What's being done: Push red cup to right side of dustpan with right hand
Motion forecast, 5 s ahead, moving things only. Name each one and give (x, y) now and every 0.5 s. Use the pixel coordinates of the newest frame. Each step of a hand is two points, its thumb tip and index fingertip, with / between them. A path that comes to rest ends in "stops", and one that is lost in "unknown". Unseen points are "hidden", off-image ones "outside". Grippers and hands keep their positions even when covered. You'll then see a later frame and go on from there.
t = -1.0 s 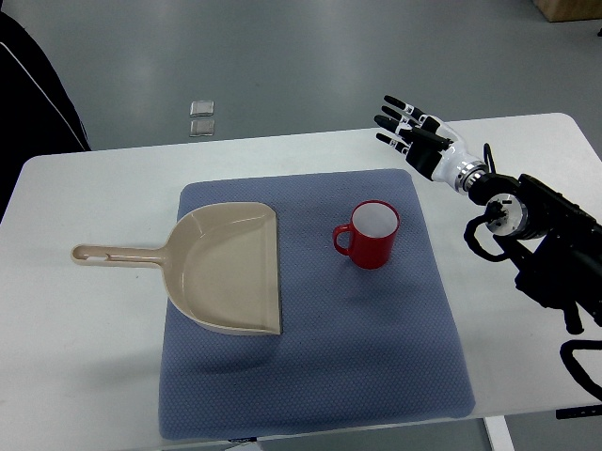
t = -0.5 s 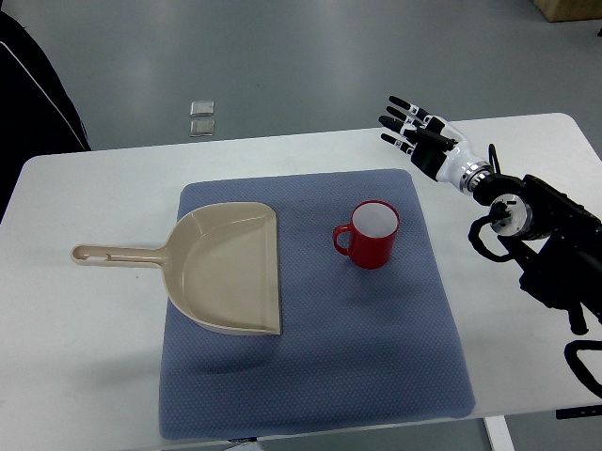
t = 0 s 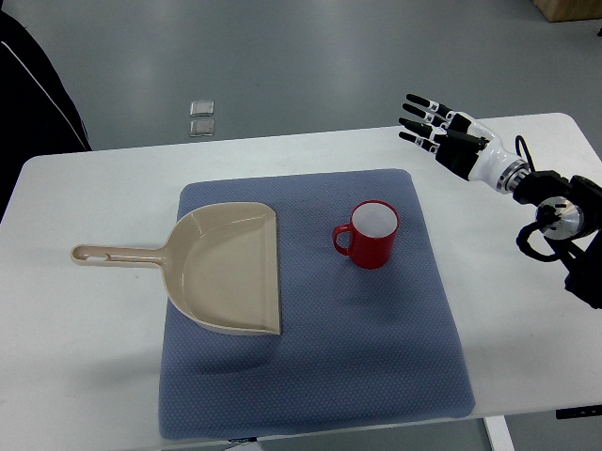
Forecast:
red cup: (371, 234) (371, 234) (371, 234) (370, 235) (369, 235) (368, 236) (359, 240) (339, 250) (316, 259) (301, 266) (300, 267)
right robot hand: (434, 139)/(407, 96) (459, 149)/(459, 109) (436, 184)/(430, 138) (410, 207)/(403, 159) (385, 229)/(377, 179) (359, 252)/(350, 200) (345, 257)/(337, 205) (322, 268)/(316, 215) (300, 278)/(292, 224) (288, 282)/(278, 227) (304, 265)/(290, 207)

